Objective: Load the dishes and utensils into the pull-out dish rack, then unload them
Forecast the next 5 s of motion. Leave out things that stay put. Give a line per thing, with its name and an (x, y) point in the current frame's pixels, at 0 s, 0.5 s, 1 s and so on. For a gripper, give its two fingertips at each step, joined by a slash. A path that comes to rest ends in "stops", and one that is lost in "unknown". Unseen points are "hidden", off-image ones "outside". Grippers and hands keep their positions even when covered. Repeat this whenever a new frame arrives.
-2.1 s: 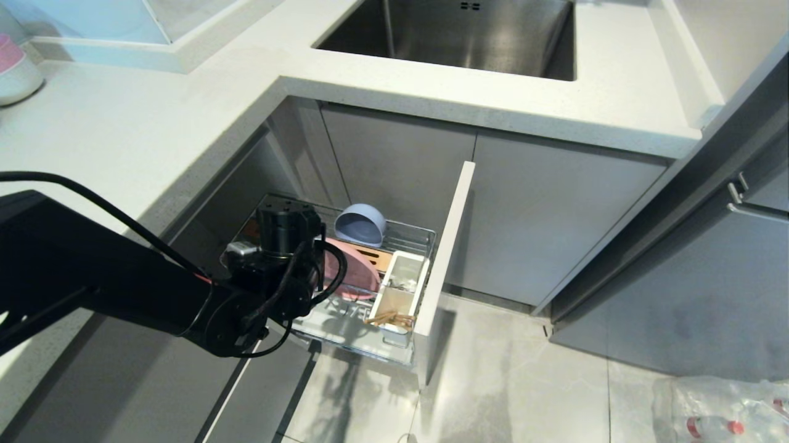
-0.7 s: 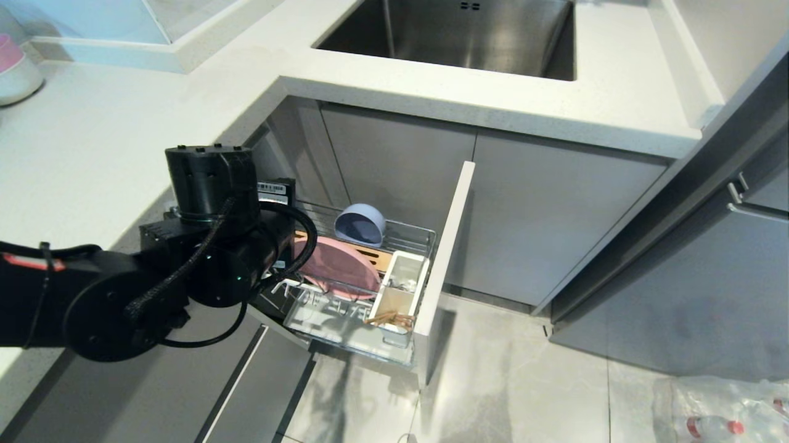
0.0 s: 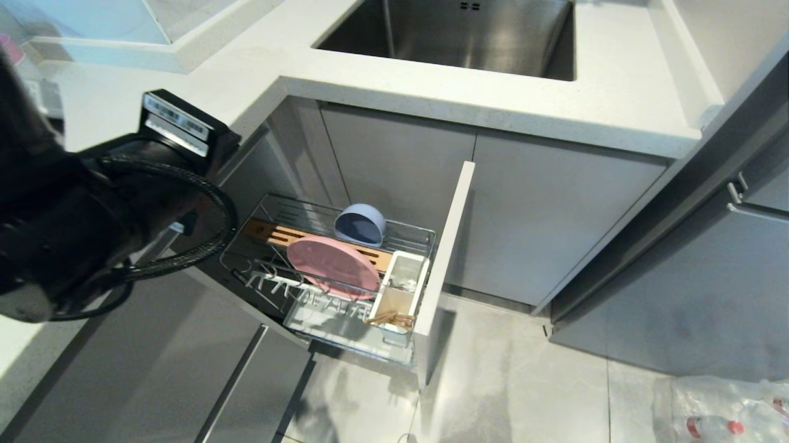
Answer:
robot's left gripper: (233, 136)/(234, 135) outside outside outside outside outside outside outside outside outside outside

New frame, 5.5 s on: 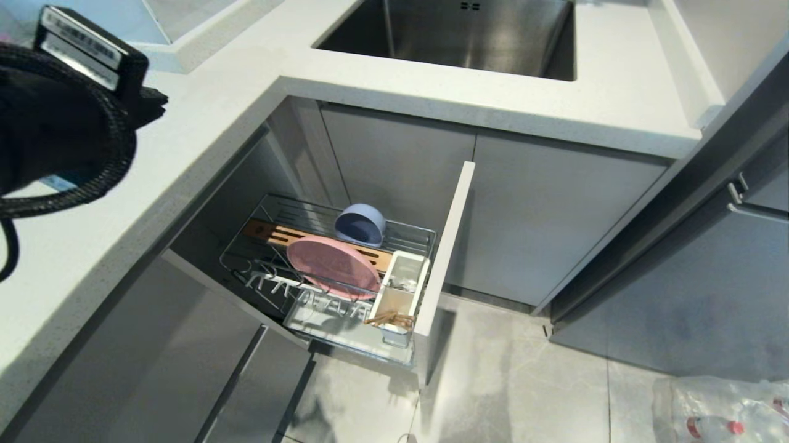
pink plate: (334, 268) (334, 268) (334, 268) (334, 268) (334, 268) (334, 268) (334, 268) (334, 268) (333, 270) (333, 269) (313, 235)
robot's left gripper: (158, 98)/(158, 96) (252, 190)/(253, 188) (295, 222)/(296, 221) (307, 240)/(308, 238) (311, 251)/(320, 233) (310, 282)/(331, 241) (315, 280)/(338, 231) (316, 280)/(338, 230) (324, 266)/(335, 241) (330, 251)/(333, 245) (326, 223)/(328, 216)

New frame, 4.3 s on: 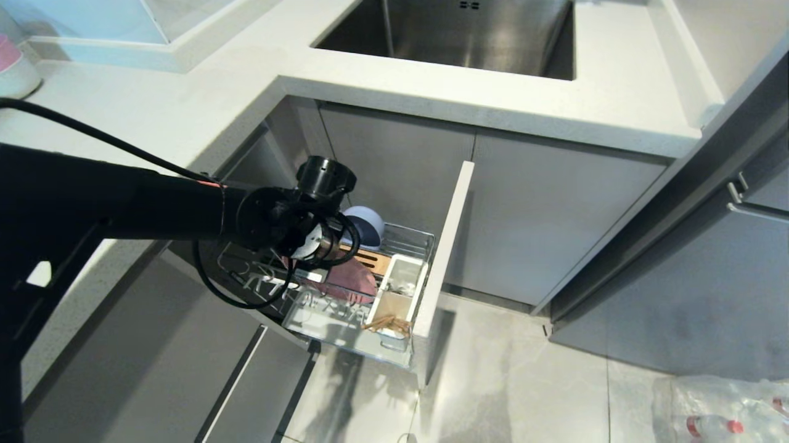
pink plate: (332, 273) (334, 264) (285, 197) (233, 126) (187, 64) hidden hidden hidden hidden (0, 197) (2, 204)
robot's left gripper: (329, 254)/(332, 248) (329, 240)/(331, 233) (321, 200)/(323, 195) (301, 124)/(303, 116) outside outside outside outside outside (12, 195)/(22, 197) (46, 195)/(52, 196)

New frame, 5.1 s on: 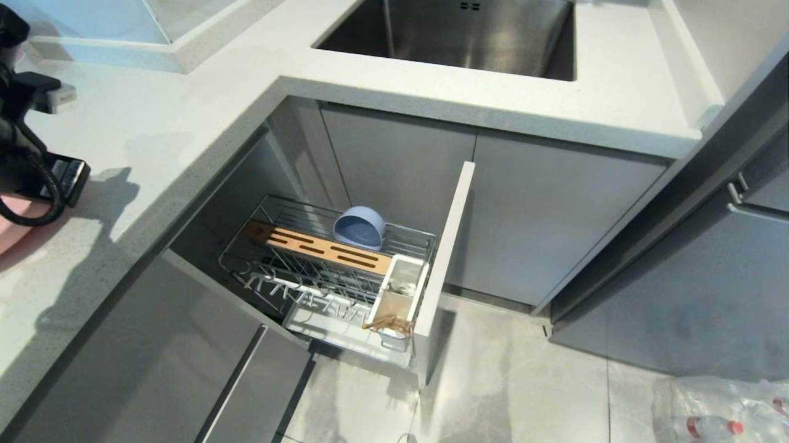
robot's left gripper: (49, 197)/(54, 198) (52, 197)/(57, 198) (41, 188)/(73, 196) (29, 177)/(107, 191) (46, 151)/(61, 153) (2, 103)/(5, 102) outside (228, 100)/(229, 99) (299, 174)/(300, 173) (334, 205)/(335, 204) (344, 222)/(345, 221)

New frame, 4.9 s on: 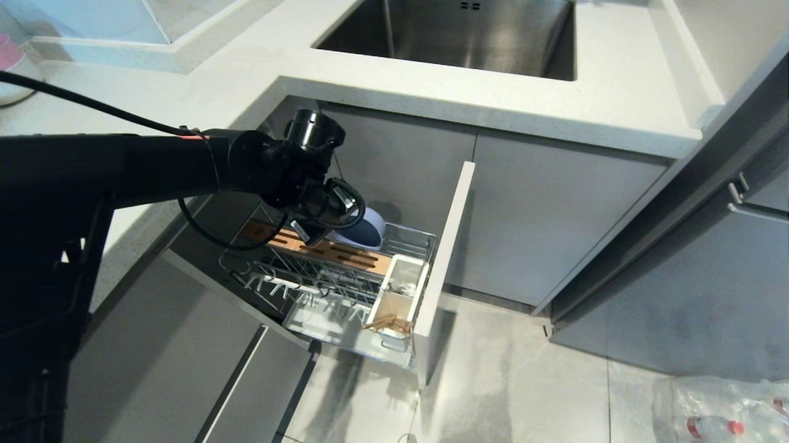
robot's left gripper: (343, 221)/(344, 220) (341, 225)/(360, 210) (339, 230)/(371, 204) (344, 230)/(377, 199) (345, 234)/(378, 202) (346, 233)/(379, 201) (348, 235)/(380, 202) (349, 236)/(381, 203) (356, 228)/(374, 209) (364, 219)/(366, 218) (362, 207)/(363, 207)

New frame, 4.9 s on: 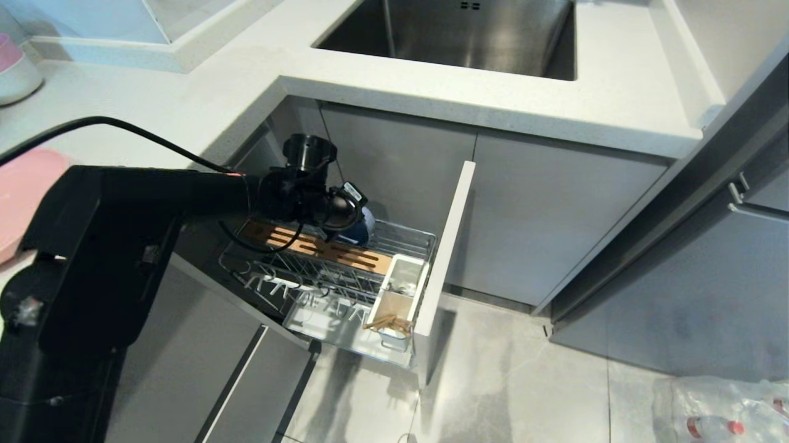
robot's left gripper: (362, 214)/(363, 213) (357, 184)/(358, 183) (346, 156)/(347, 155) (342, 174)/(348, 167) (338, 203)/(362, 177) (342, 217)/(373, 185) (345, 216)/(376, 182) (346, 220)/(376, 185) (348, 224)/(378, 190) (352, 222)/(376, 194) (364, 209)/(365, 208)

